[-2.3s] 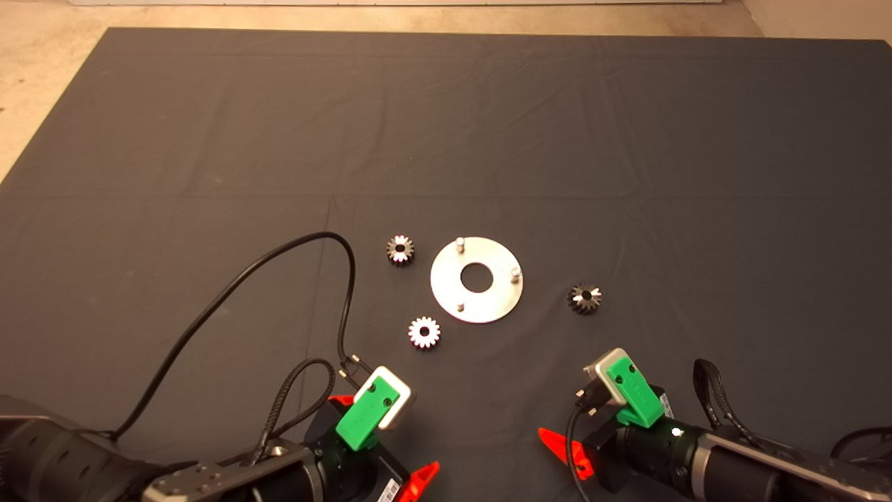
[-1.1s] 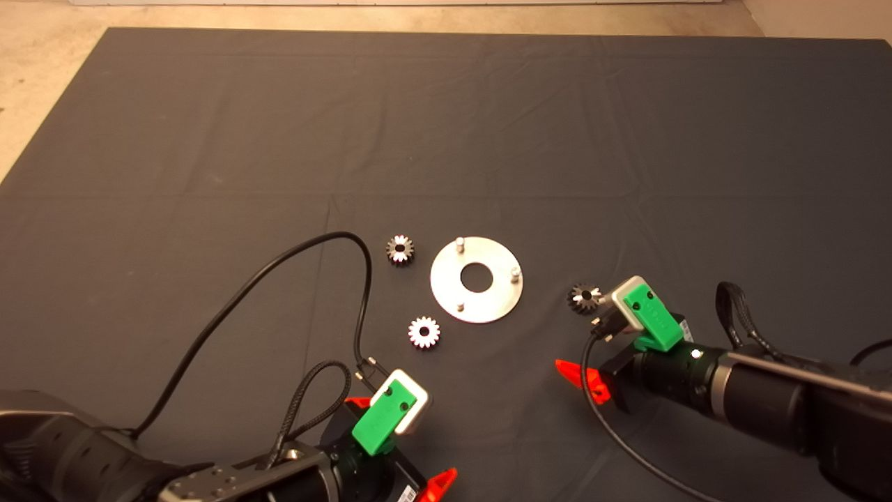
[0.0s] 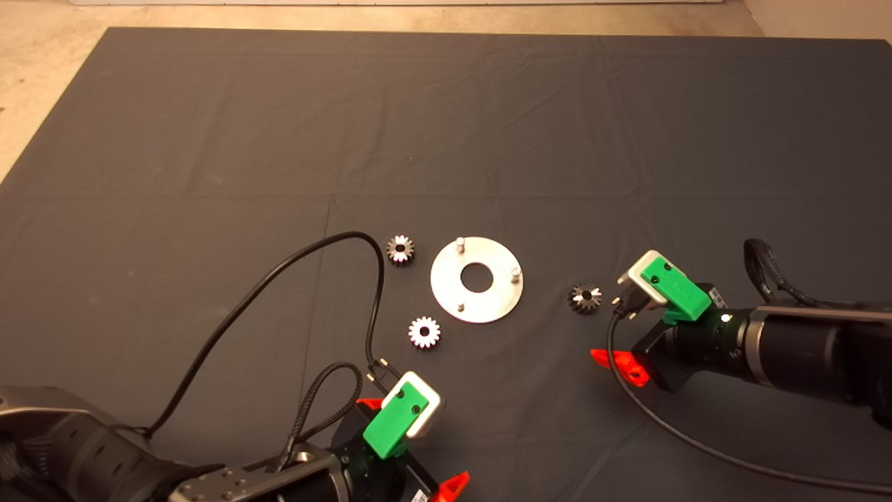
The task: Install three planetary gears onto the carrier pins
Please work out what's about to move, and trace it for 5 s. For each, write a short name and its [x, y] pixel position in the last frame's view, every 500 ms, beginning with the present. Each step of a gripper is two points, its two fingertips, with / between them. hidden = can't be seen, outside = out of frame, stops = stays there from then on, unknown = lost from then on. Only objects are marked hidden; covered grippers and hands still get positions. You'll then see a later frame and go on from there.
robot's right gripper: [597, 351]/[645, 306] [610, 323]/[660, 284] [613, 316]/[664, 281] [587, 323]/[634, 289] [577, 325]/[623, 294] [563, 320]/[607, 290] [564, 316]/[604, 290] [568, 317]/[601, 296] [567, 315]/[594, 297] [569, 312]/[593, 297] [573, 310]/[592, 297]

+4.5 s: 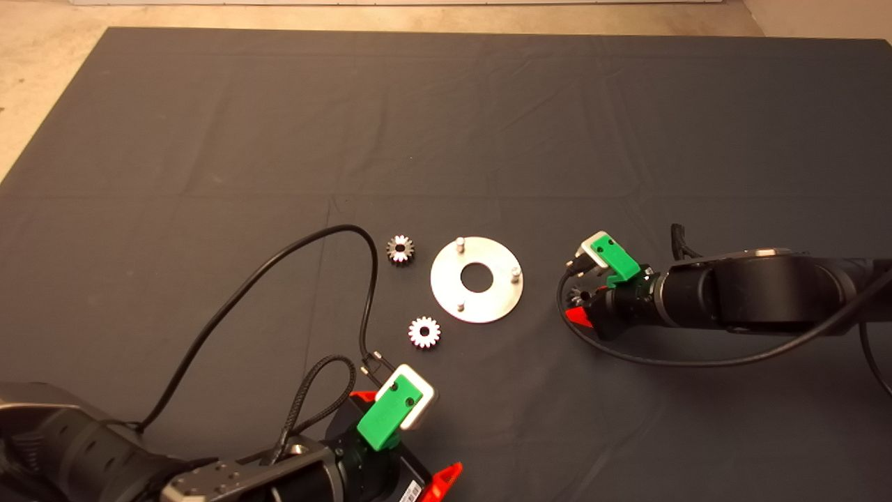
steel planetary gear: [580, 298] [580, 298] [578, 295] [576, 292] [570, 282] [547, 263] [524, 260] stops
robot's right gripper: [569, 312]/[593, 297] [573, 309]/[592, 297] [574, 309]/[591, 298] [574, 309]/[590, 298] [562, 287]/[578, 276] [540, 274]/[557, 262] [517, 271]/[533, 259] stops

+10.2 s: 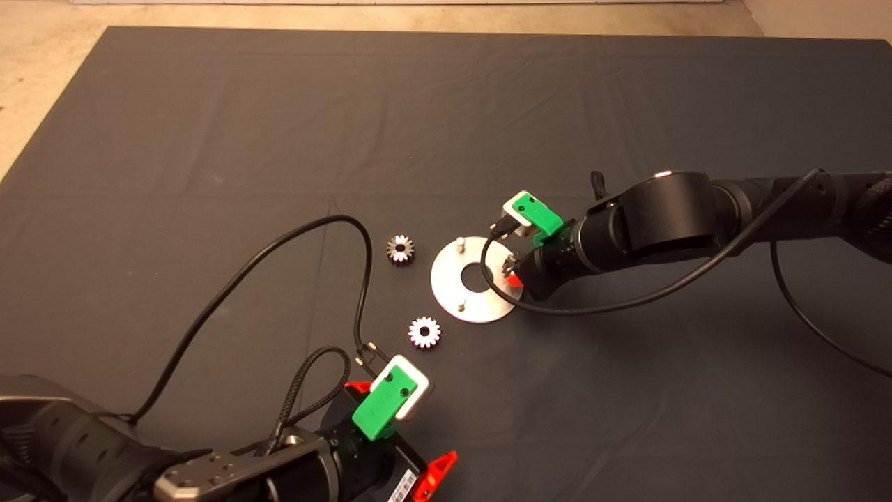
robot's left gripper: [385, 400]/[443, 455] [385, 398]/[443, 453] [385, 398]/[443, 453] [385, 398]/[443, 453] [385, 398]/[443, 453] [384, 398]/[441, 453] [383, 398]/[440, 452] [384, 398]/[441, 453] [377, 378]/[434, 431] [351, 359]/[407, 409] [351, 348]/[406, 394]
robot's right gripper: [511, 277]/[526, 265] [511, 272]/[527, 260] [512, 272]/[527, 260] [511, 273]/[527, 260] [510, 275]/[528, 260] [515, 288]/[536, 270] [549, 297]/[576, 274] [609, 323]/[640, 294] [633, 335]/[672, 300] [643, 347]/[685, 305] [639, 326]/[686, 295]

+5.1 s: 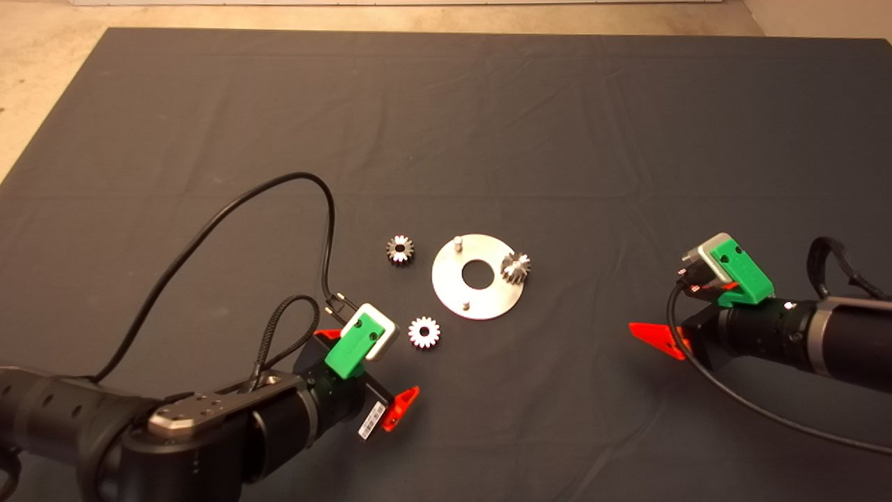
robot's left gripper: [352, 345]/[406, 390] [362, 328]/[416, 369] [390, 325]/[444, 367] [397, 326]/[449, 367] [395, 329]/[447, 369] [403, 335]/[450, 378] [401, 322]/[448, 366] [399, 309]/[445, 353] [401, 312]/[446, 356] [403, 320]/[443, 359] [404, 326]/[442, 364]

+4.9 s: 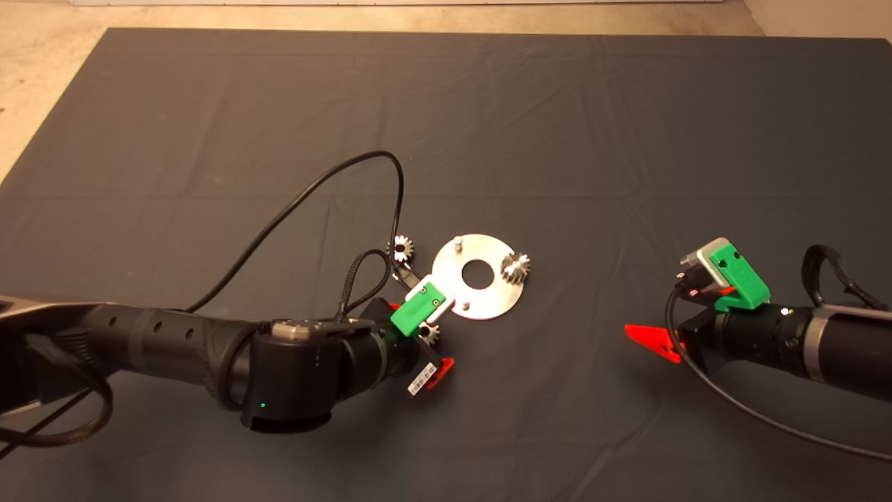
robot's left gripper: [403, 321]/[443, 360] [406, 329]/[441, 363] [410, 323]/[442, 354] [411, 323]/[441, 352] [411, 332]/[439, 358] [412, 334]/[435, 356] [415, 336]/[433, 353] [415, 337]/[432, 352] [416, 338]/[431, 351] [416, 340]/[428, 351] [408, 319]/[420, 331]

